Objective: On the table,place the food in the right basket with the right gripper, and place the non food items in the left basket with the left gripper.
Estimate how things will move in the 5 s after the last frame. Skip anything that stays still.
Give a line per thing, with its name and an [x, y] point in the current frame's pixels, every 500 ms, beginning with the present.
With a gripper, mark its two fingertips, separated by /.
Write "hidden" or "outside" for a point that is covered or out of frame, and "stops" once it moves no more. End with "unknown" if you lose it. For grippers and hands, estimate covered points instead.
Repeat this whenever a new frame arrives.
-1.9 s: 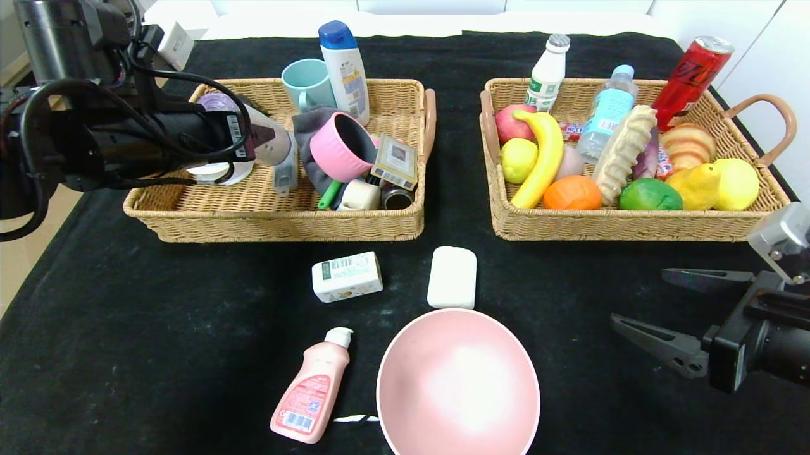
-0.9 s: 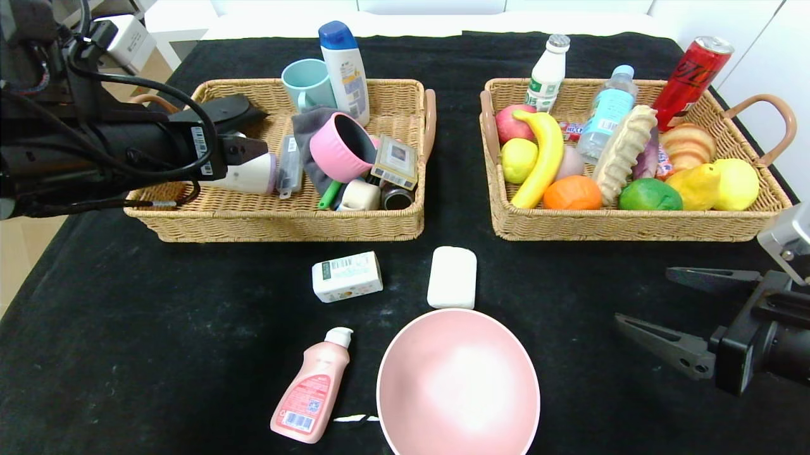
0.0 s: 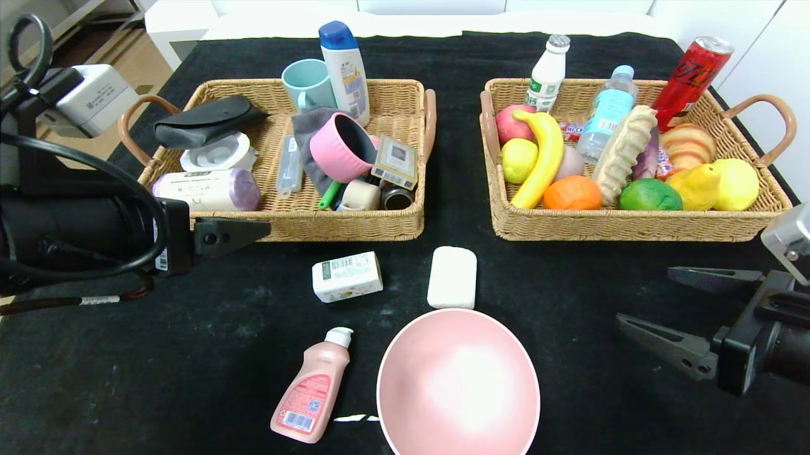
robot's left gripper: [186, 215]/[262, 225] [197, 249]/[271, 267] [207, 302]/[278, 332] [239, 346]/[306, 389] [263, 359]/[331, 400] [274, 364]/[340, 405] [277, 368]/[343, 410] [281, 370]/[342, 410] [298, 378]/[329, 398] stops

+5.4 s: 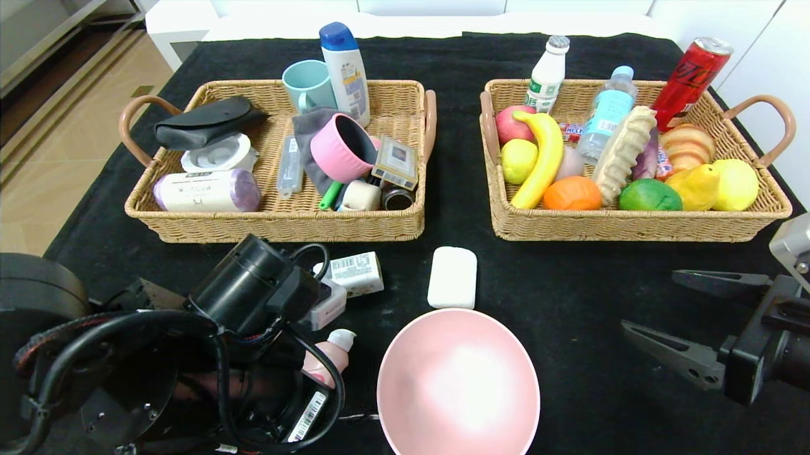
pink bottle with white cap: [313, 388] [300, 359] [281, 294] [260, 224] [247, 185] [238, 153] [246, 141] [256, 138] [259, 136] [272, 150] [290, 173]
robot's left gripper: [297, 382]/[328, 402] [283, 365]/[316, 383] [266, 307]/[301, 318] [245, 231]/[282, 234] [230, 185]/[267, 187] [225, 163]/[261, 164] [235, 154]/[269, 153] [245, 150]/[278, 149] [245, 148]/[278, 147] [244, 147]/[284, 146] [227, 151]/[285, 150]

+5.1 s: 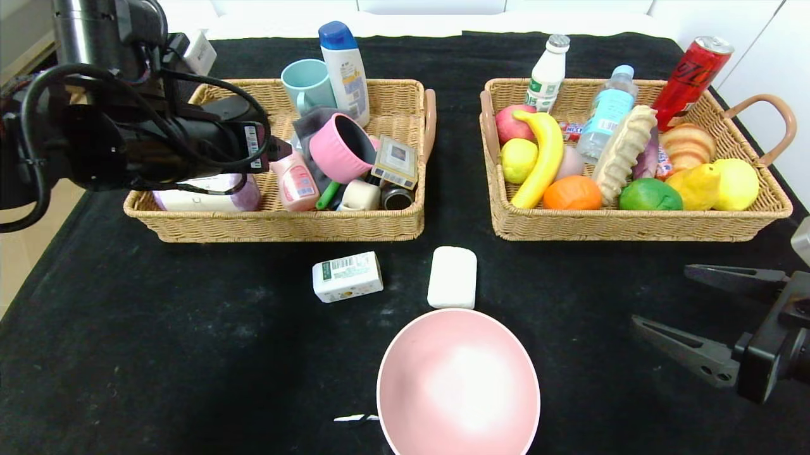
robot's left gripper: [225, 151]/[284, 149] [220, 180]/[292, 183] [238, 221]/[314, 237] [264, 261]/[339, 290] [329, 290]/[401, 333] [361, 315]/[432, 366] [374, 333]/[443, 385] [383, 342]/[439, 385] [408, 364]/[414, 368] stops

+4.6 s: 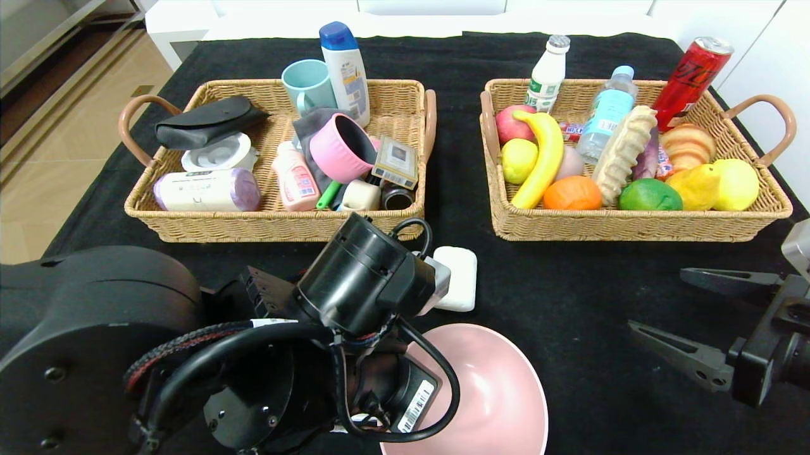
large pink bowl: [462, 402] [464, 399] [451, 368] [408, 303] [341, 236] [269, 170] [230, 142] [221, 124] [226, 106] [238, 112] [242, 119]
robot's left gripper: [407, 365]/[414, 369] [407, 363]/[414, 368] [401, 329]/[408, 332] [360, 284]/[367, 286] [283, 219]/[290, 219] [215, 170]/[222, 169] [172, 150]/[180, 149] [162, 124]/[170, 123] [168, 95]/[176, 95] [179, 106]/[186, 106] [159, 116]/[208, 114]

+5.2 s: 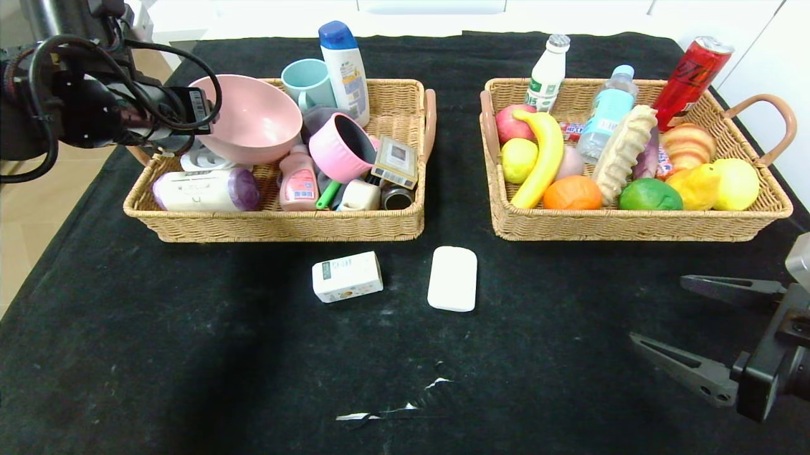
robot's left gripper: [153, 118]/[212, 116] [139, 124]/[213, 123] [166, 153]/[250, 157] [215, 204]/[294, 221] [272, 242]/[335, 283] [292, 254]/[345, 302] [311, 234]/[360, 280] [319, 240]/[365, 285] [325, 247]/[368, 291] [336, 263]/[356, 283] [337, 265]/[357, 285]
robot's right gripper: [638, 338]/[686, 283] [638, 340]/[686, 284] [636, 345]/[683, 288] [637, 345]/[684, 288] [636, 351]/[683, 291] [635, 352]/[682, 292] [634, 355]/[680, 295] stops

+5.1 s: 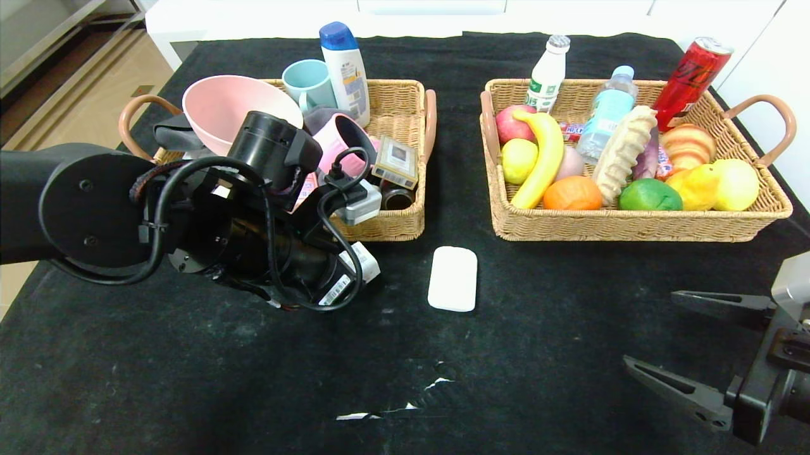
small white drink carton: [346, 273] [349, 266] [386, 263] [444, 253] [504, 260] [538, 279] [546, 297] [549, 303] stops
robot's left gripper: [338, 266]/[357, 286] [336, 259]/[357, 278] [366, 255]/[395, 265] [430, 247]/[463, 251] [486, 243]/[522, 245] [523, 272]/[559, 278] [533, 288]/[568, 295] [527, 288]/[585, 301] [514, 278]/[584, 297] [491, 261]/[564, 298] [443, 237]/[501, 289]
robot's right gripper: [632, 360]/[677, 298] [636, 354]/[682, 293] [651, 329]/[701, 272] [676, 303]/[733, 249] [697, 299]/[757, 242] [717, 301]/[777, 239] [710, 317]/[766, 250] [698, 330]/[751, 260] [698, 331]/[751, 260] stops

